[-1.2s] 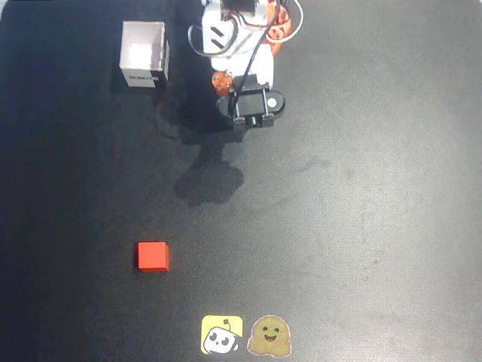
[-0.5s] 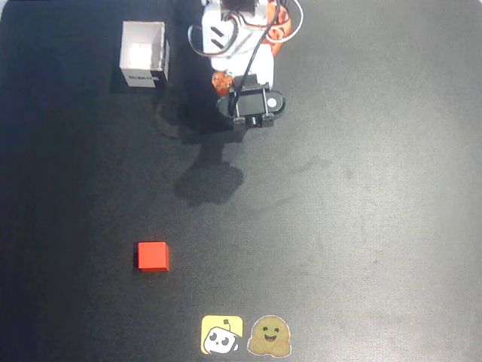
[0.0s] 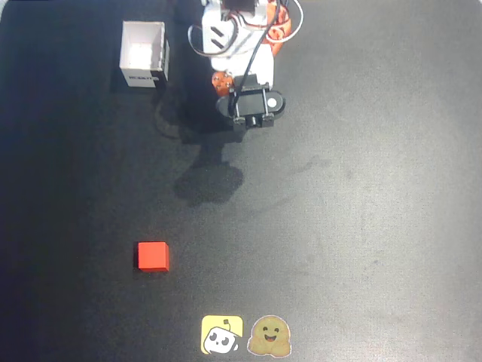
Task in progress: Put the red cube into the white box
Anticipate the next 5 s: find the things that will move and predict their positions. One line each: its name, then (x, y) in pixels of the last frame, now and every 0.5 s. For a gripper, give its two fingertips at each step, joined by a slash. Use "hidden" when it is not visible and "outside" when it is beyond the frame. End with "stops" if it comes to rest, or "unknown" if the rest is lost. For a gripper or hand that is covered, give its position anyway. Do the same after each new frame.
gripper: (245, 124)/(245, 124) (245, 124)/(245, 124) (245, 124)/(245, 124) (239, 132)/(238, 132) (185, 174)/(185, 174) (150, 212)/(150, 212) (161, 254)/(161, 254) (158, 257)/(132, 253) (169, 256)/(141, 251) (176, 260)/(146, 256) (166, 258)/(151, 255)

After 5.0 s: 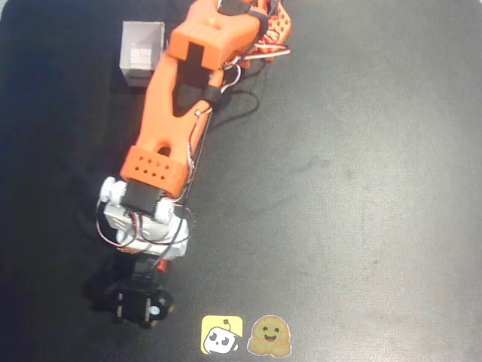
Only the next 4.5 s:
red cube: (152, 257) (91, 208) (66, 105) (98, 69) (127, 49) (136, 49) (142, 49) hidden hidden (146, 53)
gripper: (166, 258)/(151, 255) (97, 208)/(86, 198) (73, 112)/(67, 97) (106, 81)/(104, 67) (132, 59)/(132, 44) (135, 45)/(136, 30) (133, 40)/(135, 9) (110, 105)/(110, 104) (219, 155)/(219, 155) (245, 135)/(244, 135)

